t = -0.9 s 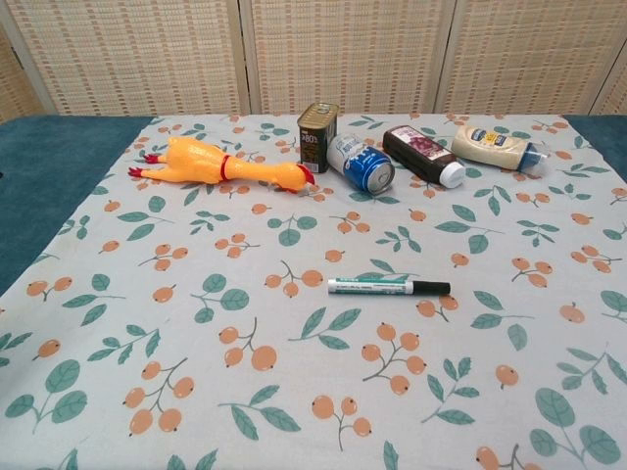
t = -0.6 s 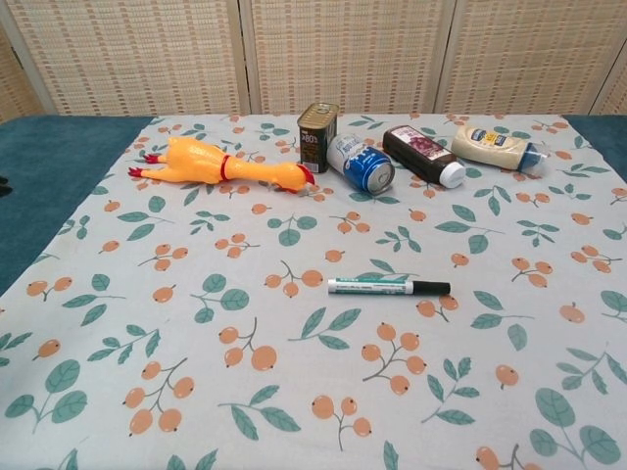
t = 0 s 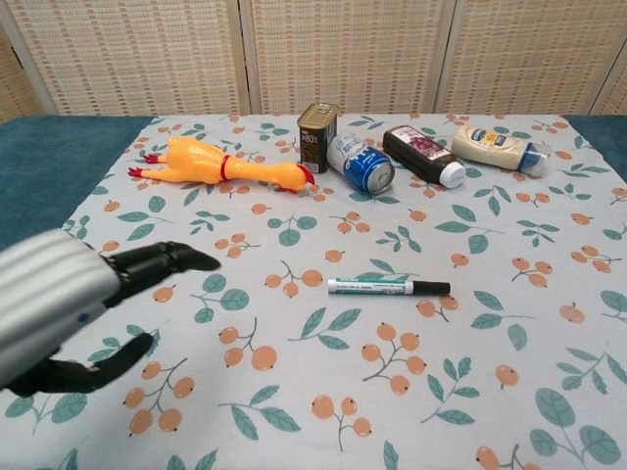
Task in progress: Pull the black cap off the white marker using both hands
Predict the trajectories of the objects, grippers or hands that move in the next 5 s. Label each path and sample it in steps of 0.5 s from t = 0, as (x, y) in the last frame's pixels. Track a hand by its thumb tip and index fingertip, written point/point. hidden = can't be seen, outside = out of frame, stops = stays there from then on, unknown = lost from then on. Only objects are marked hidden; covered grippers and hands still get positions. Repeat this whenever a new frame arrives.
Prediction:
white marker with green label: (372, 287) (372, 287) (372, 287) (372, 287) (372, 288) (369, 288) (366, 287) (394, 281) (405, 280) (404, 282) (405, 287)
black marker cap: (431, 288) (431, 288) (431, 288) (431, 288) (431, 289) (428, 290) (426, 289) (466, 280) (483, 276) (483, 278) (485, 284)
left robot hand: (150, 338)/(218, 264) (264, 327)/(325, 264) (312, 312)/(351, 273) (334, 303)/(367, 270) (340, 301)/(369, 274) (340, 299)/(366, 278) (336, 295)/(361, 277) (359, 294)/(381, 273) (367, 294)/(388, 272) (365, 296)/(385, 274) (367, 301)/(386, 278)
right robot hand: outside outside outside outside outside outside outside (603, 328)/(552, 205) (542, 321)/(507, 236) (491, 308)/(476, 262) (479, 301)/(474, 267)

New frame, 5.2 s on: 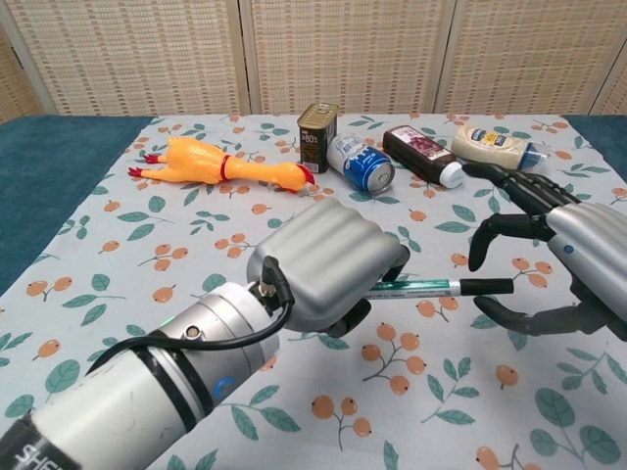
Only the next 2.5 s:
white marker with green label: (406, 289) (401, 287) (386, 277) (358, 274) (333, 295) (328, 300)
black marker cap: (487, 287) (486, 288) (517, 275) (555, 269) (541, 291) (538, 296)
left robot hand: (367, 304)/(387, 280) (362, 300)/(382, 278) (346, 289)/(365, 268) (317, 282)/(340, 257) (294, 291)/(331, 255) (244, 267)/(299, 188)
right robot hand: (476, 300)/(473, 268) (474, 300)/(475, 277) (505, 287)/(507, 264) (542, 281)/(537, 248) (527, 299)/(506, 246) outside

